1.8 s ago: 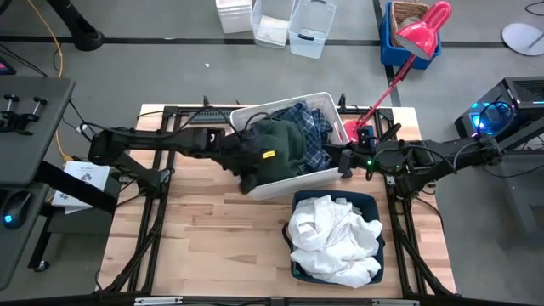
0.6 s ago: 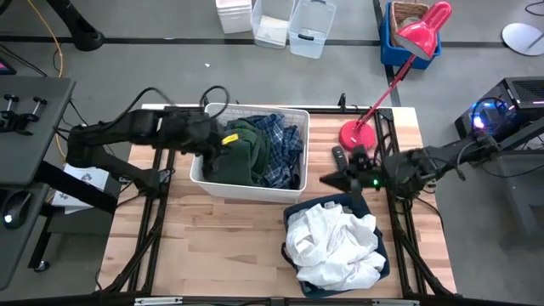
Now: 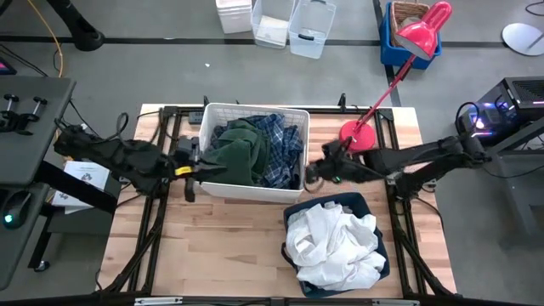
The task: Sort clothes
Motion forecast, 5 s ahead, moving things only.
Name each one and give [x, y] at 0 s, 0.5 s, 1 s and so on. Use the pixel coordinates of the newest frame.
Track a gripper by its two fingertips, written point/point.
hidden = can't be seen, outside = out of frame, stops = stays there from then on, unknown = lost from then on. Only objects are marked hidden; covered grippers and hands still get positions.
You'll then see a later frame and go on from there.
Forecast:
white basket of dark clothes: [250, 153] [231, 147] [222, 145] [221, 145] [221, 145] [221, 145] [220, 143] [220, 139] [219, 135] stops
navy basket of white clothes: [336, 245] [336, 245] [336, 245] [336, 245] [327, 224] [318, 183] [315, 166] stops
robot's left gripper: [229, 169]/[229, 169] [215, 159]/[215, 159] [209, 157]/[209, 157] [209, 153]/[209, 153] [209, 153]/[209, 153] [209, 153]/[209, 153] [205, 154]/[205, 154] [224, 212]/[224, 212] [248, 190]/[248, 190] [265, 187]/[265, 187] [243, 178]/[243, 178]
robot's right gripper: [310, 164]/[310, 164] [285, 146]/[285, 146] [306, 169]/[306, 169] [321, 215]/[321, 215] [311, 195]/[311, 195] [307, 144]/[307, 144] [307, 119]/[307, 119] [319, 131]/[319, 131] [318, 138]/[318, 138] [318, 147]/[318, 147] [319, 149]/[319, 149]

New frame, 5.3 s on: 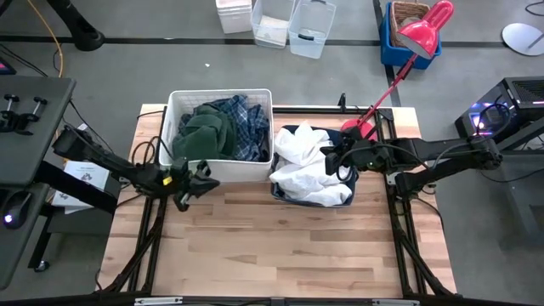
robot's left gripper: [221, 183]/[221, 183] [225, 196]/[225, 196] [223, 203]/[223, 203] stops
robot's right gripper: [320, 149]/[320, 149] [319, 156]/[319, 156] [324, 189]/[324, 189] [323, 179]/[323, 179] [334, 182]/[334, 182] [333, 186]/[333, 186] [348, 176]/[348, 176] stops

